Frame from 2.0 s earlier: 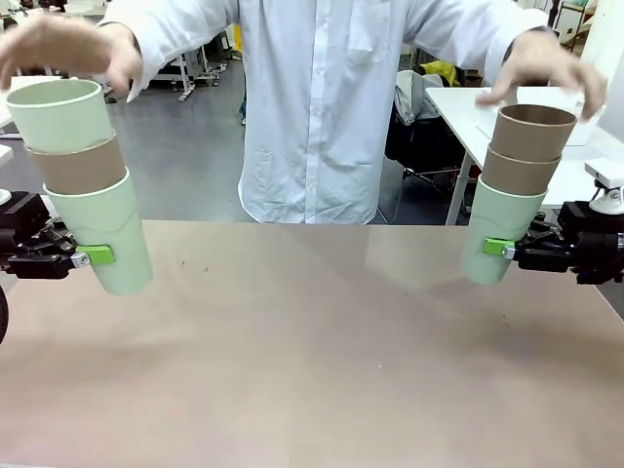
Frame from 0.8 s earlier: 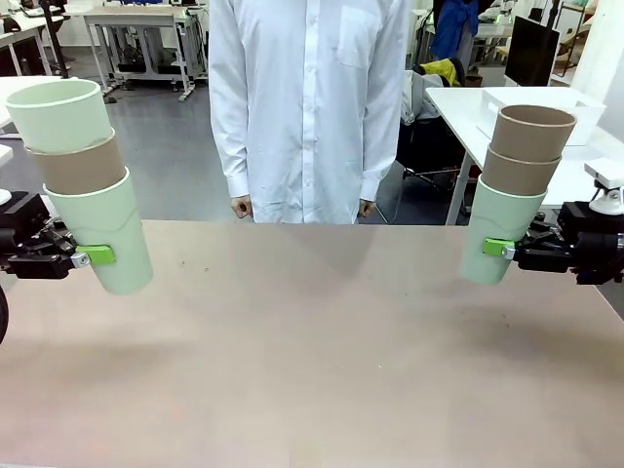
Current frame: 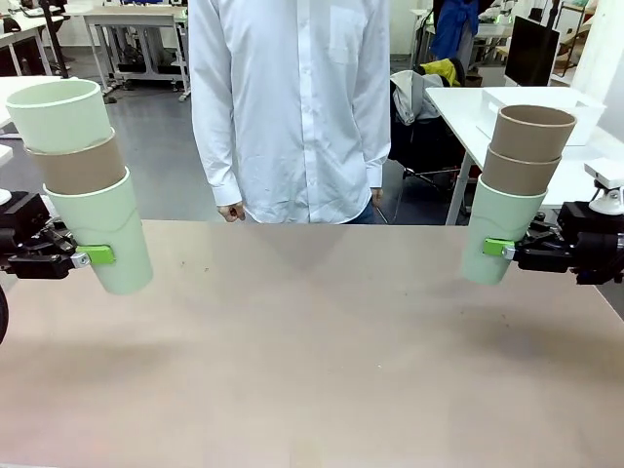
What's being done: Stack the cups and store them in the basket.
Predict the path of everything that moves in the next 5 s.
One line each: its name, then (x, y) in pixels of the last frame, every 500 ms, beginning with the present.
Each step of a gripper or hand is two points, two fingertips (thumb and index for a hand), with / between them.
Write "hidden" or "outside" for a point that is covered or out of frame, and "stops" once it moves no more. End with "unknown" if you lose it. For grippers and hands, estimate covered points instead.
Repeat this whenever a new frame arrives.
white plastic basket: (541, 115) (541, 115) (541, 115) (541, 115) (541, 115) (541, 115) (541, 115) (541, 115) (536, 112) (524, 105) (509, 97)
hand on the left: (243, 217)/(233, 220) (251, 218)/(241, 220) (249, 213)/(241, 216) (267, 216)/(259, 219) (308, 220)/(300, 224) (365, 206)/(357, 210) (428, 173)/(420, 178) (513, 128)/(512, 132) (588, 92)/(596, 91) (581, 109)/(588, 114) (551, 98)/(549, 103)
hand on the right: (374, 204)/(377, 207) (367, 206)/(371, 208) (359, 211)/(364, 214) (361, 194)/(364, 198) outside outside outside outside (494, 86)/(490, 101) (490, 77)/(483, 86) (497, 67)/(491, 74)

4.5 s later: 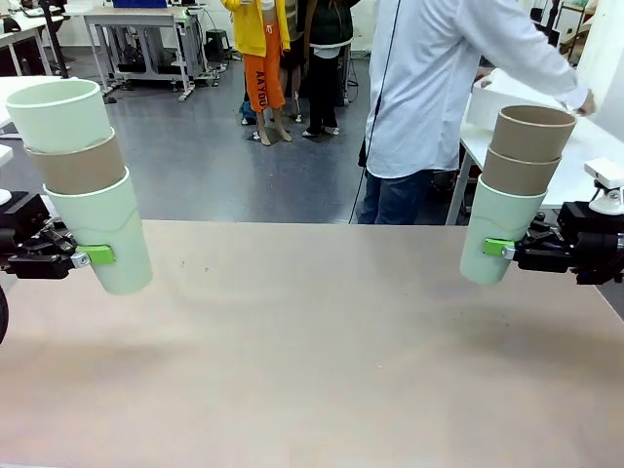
white plastic basket: (524, 105) (509, 97) (493, 88) (447, 108) (393, 135) (338, 162) (330, 207) (326, 259) (317, 261) stops
hand on the left: (581, 109)/(588, 114) (551, 98)/(549, 103) (520, 86)/(511, 93) (440, 96)/(433, 106) (348, 111)/(345, 125) (256, 126)/(256, 144) (232, 161)/(233, 182) (210, 214)/(213, 238) (200, 215)/(205, 233) (197, 216)/(202, 236) (195, 219)/(203, 232)
hand on the right: (490, 77)/(483, 86) (497, 67)/(491, 74) (505, 57)/(499, 62) (483, 77)/(477, 85) (453, 104)/(448, 117) (424, 132)/(418, 149) (433, 175)/(425, 196) (443, 229)/(432, 251) (436, 232)/(424, 253) (437, 225)/(425, 249) (435, 220)/(423, 244)

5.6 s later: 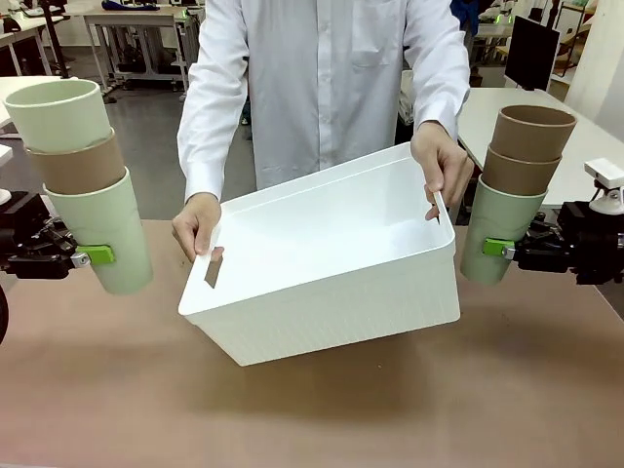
green-brown-green cup stack: (86, 181) (82, 155) (117, 137) (210, 132) (253, 169) (297, 206) (315, 231) (328, 253) (329, 255) (320, 268) (305, 295)
hand on the right: (435, 189)/(430, 216) (435, 199)/(431, 226) (434, 205)/(429, 231) (430, 206)/(423, 230) (430, 204)/(423, 228) (430, 202)/(422, 227) (430, 201)/(424, 224) (431, 201)/(426, 220) (429, 199)/(424, 219) (428, 204)/(422, 223) (424, 218)/(419, 233)
robot's left gripper: (113, 254)/(138, 221) (112, 249)/(136, 217) (102, 195)/(127, 171) (182, 211)/(205, 183) (243, 256)/(259, 226) (272, 261)/(278, 233) (287, 290)/(291, 263) (297, 296)/(298, 267) (301, 299)/(299, 270) (303, 299)/(301, 268) (295, 289)/(295, 256)

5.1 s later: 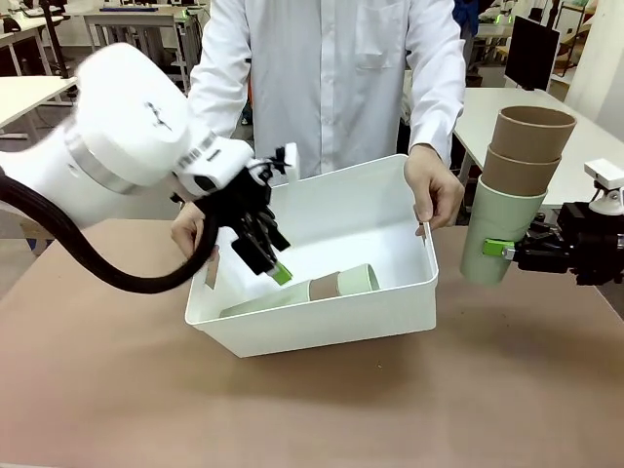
green-brown-green cup stack: (303, 299) (301, 294) (301, 292) (302, 292) (306, 292) (315, 290) (325, 292) (337, 295) (348, 298) (354, 301) (357, 303)
green-brown-brown cup stack: (514, 191) (514, 191) (514, 191) (514, 191) (514, 191) (514, 191) (508, 174) (499, 145) (490, 117) (439, 122) (371, 154)
white plastic basket: (316, 257) (315, 256) (314, 256) (314, 257) (311, 255) (303, 249) (303, 247) (310, 248) (316, 249) (320, 252) (322, 254)
hand on the left: (199, 252)/(212, 259) (196, 236)/(205, 248) (194, 226)/(202, 239) (194, 224)/(203, 234) (195, 210)/(202, 219) (198, 178)/(200, 189) (204, 165)/(203, 178) (212, 165)/(209, 180) (221, 165)/(216, 182) (225, 168)/(218, 187) (225, 173)/(217, 191)
hand on the right: (423, 219)/(418, 234) (430, 221)/(422, 236) (435, 222)/(425, 239) (437, 225)/(425, 241) (436, 234)/(423, 249) (431, 251)/(414, 263) (433, 260)/(413, 270) (438, 263)/(418, 273) (444, 265)/(423, 275) (448, 268)/(427, 278) (451, 270)/(429, 280)
robot's left gripper: (288, 282)/(289, 250) (217, 229)/(228, 203) (85, 172)/(107, 150) (35, 158)/(64, 136) (42, 163)/(70, 141) stops
robot's right gripper: (473, 225)/(481, 245) (473, 225)/(481, 245) (473, 225)/(481, 245) (473, 225)/(481, 245) (473, 225)/(481, 245) (473, 225)/(481, 245) (473, 225)/(481, 245) (479, 216)/(485, 236) (487, 162)/(486, 180) (430, 160)/(420, 186) (387, 186)/(375, 215)

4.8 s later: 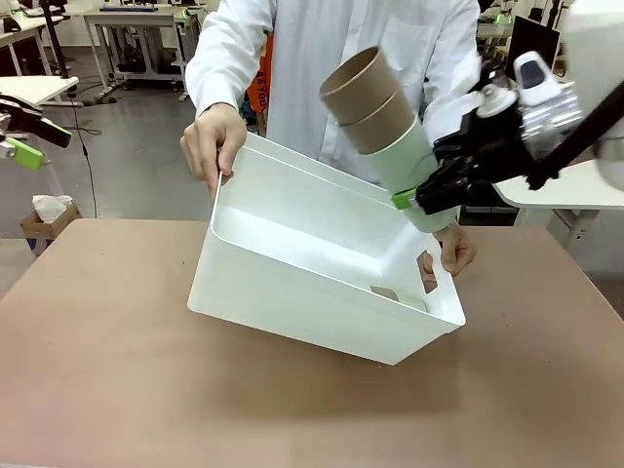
green-brown-green cup stack: (356, 302) (359, 303) (359, 304) (360, 304) (357, 304) (351, 304) (356, 298) (365, 289) (365, 274) (364, 268) (363, 266)
green-brown-brown cup stack: (391, 139) (342, 175) (325, 203) (315, 226) (315, 237) (319, 245) (327, 248) (335, 248) (340, 240) (339, 236) (338, 234)
white plastic basket: (321, 254) (323, 254) (322, 255) (324, 256) (321, 257) (317, 258) (319, 254) (323, 247) (319, 240) (317, 237) (316, 234)
hand on the left: (225, 172)/(217, 190) (225, 175)/(216, 192) (224, 175)/(216, 193) (225, 176)/(217, 194) (223, 179)/(215, 196) (218, 183)/(210, 199) (214, 182)/(207, 199) (208, 181)/(202, 198) (198, 190)/(197, 205) stops
hand on the right: (449, 270)/(428, 280) (452, 269)/(431, 280) (452, 269)/(431, 280) (453, 268)/(432, 280) (450, 269)/(429, 280) (445, 271)/(425, 282) (447, 260)/(428, 272) (451, 241)/(434, 255) (449, 213)/(434, 230) (446, 207)/(432, 224) (445, 205)/(431, 223)
robot's right gripper: (402, 175)/(391, 203) (366, 201)/(353, 229) (354, 223)/(342, 253) (345, 240)/(335, 270) (339, 252)/(330, 282) (335, 249)/(326, 282) (353, 215)/(345, 249) (416, 152)/(413, 183) (536, 90)/(548, 112) (553, 94)/(568, 114) (553, 96)/(568, 116)

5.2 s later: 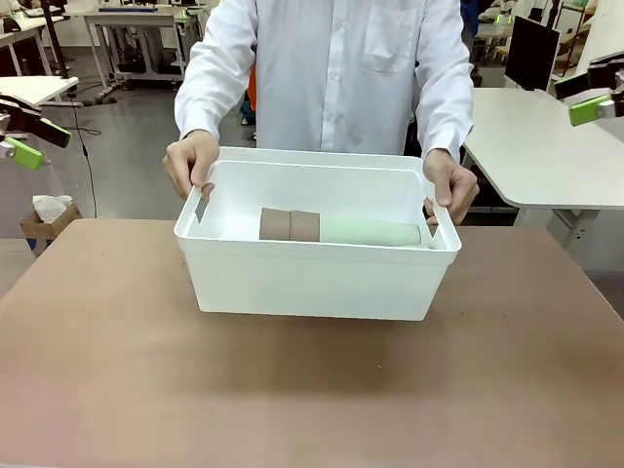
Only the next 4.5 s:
green-brown-green cup stack: (362, 264) (363, 217) (361, 176) hidden hidden hidden hidden hidden hidden hidden
green-brown-brown cup stack: (337, 232) (340, 197) (343, 162) hidden hidden hidden hidden hidden hidden hidden
white plastic basket: (316, 233) (324, 197) (335, 159) (383, 134) (430, 109) (470, 83) (492, 79) (507, 94) (522, 110) (527, 116)
hand on the left: (197, 184)/(194, 199) (219, 148)/(218, 164) (247, 122)/(244, 137) (319, 110)/(312, 119) (391, 97)/(380, 101) (476, 81)/(464, 84) (516, 69)/(506, 76) (517, 93)/(509, 101) (519, 117)/(512, 126) (442, 167)/(434, 172)
hand on the right: (444, 204)/(430, 222) (436, 166)/(424, 185) (417, 132)/(409, 148) (441, 101)/(434, 117) (465, 71)/(460, 86) (482, 46)/(478, 58) (479, 48)/(473, 53) (478, 62)/(472, 68) (476, 77)/(472, 84) outside

